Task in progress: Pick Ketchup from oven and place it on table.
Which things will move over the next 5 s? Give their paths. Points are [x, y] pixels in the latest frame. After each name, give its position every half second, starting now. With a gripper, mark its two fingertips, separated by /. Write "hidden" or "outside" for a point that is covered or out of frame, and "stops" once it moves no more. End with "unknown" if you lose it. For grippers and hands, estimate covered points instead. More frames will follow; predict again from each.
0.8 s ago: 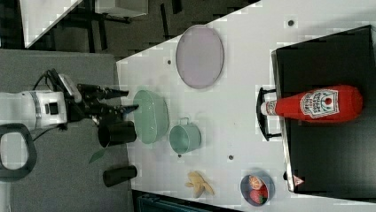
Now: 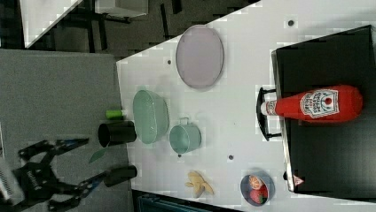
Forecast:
red ketchup bottle: [316, 104] [316, 104] [316, 104] [316, 104] [316, 104] [319, 106] [321, 107] [297, 100] [251, 90] [180, 94] [149, 100]
black robot gripper: [89, 141]/[107, 173] [152, 120]/[168, 157] [215, 100]/[228, 142] [276, 82]/[285, 128] [310, 85]/[310, 125] [313, 89]/[314, 125] [316, 92]/[317, 124] [293, 85]/[294, 118] [247, 75]/[250, 110] [176, 81]/[186, 108] [145, 89]/[160, 109]

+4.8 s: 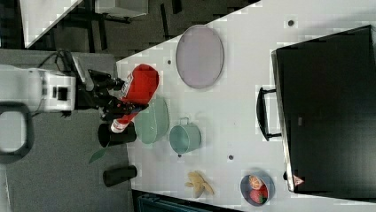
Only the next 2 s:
red ketchup bottle: [137, 96] [167, 105] [192, 112] [207, 117] [221, 121]
black robot gripper: [133, 85]/[148, 106] [164, 96]/[177, 114] [182, 102]/[194, 118] [179, 99]/[192, 116] [176, 96]/[190, 115]

